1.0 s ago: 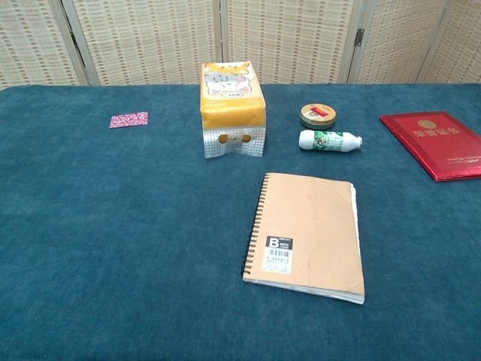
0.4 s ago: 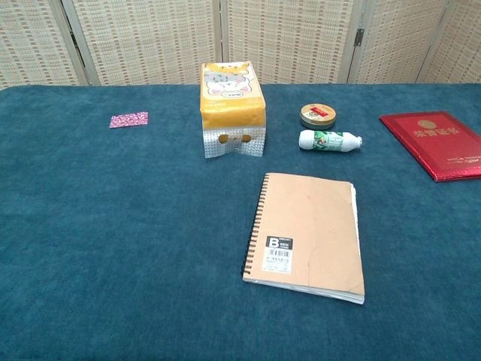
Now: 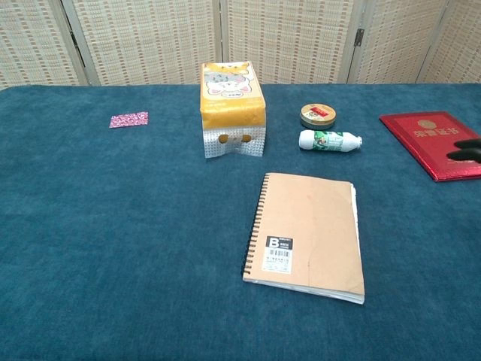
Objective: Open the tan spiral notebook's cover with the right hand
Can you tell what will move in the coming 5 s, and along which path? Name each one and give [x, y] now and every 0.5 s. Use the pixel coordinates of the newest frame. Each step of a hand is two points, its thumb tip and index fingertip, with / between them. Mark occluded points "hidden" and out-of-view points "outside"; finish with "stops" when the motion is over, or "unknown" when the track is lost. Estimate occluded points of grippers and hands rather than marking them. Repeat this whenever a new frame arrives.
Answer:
tan spiral notebook: [305, 237] [305, 237] [305, 237] [305, 237] [305, 237] [305, 237] [302, 235] [288, 230] [283, 224] [271, 222] [245, 225]
five-fingered robot hand: [479, 235]/[447, 156] [428, 250]/[389, 177] [393, 256]/[359, 183] [379, 248]/[346, 181] [370, 246]/[336, 180] [360, 242]/[330, 179] [353, 234]/[325, 172] [337, 219]/[305, 153] [305, 197]/[266, 125] [243, 172]/[208, 106] [201, 176]/[169, 111]

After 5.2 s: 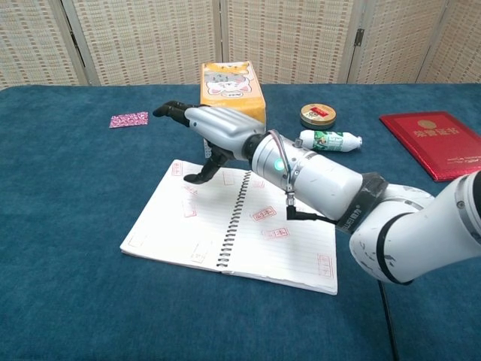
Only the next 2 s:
five-fingered robot hand: [185, 178]/[153, 114] [215, 171]/[181, 102] outside outside outside

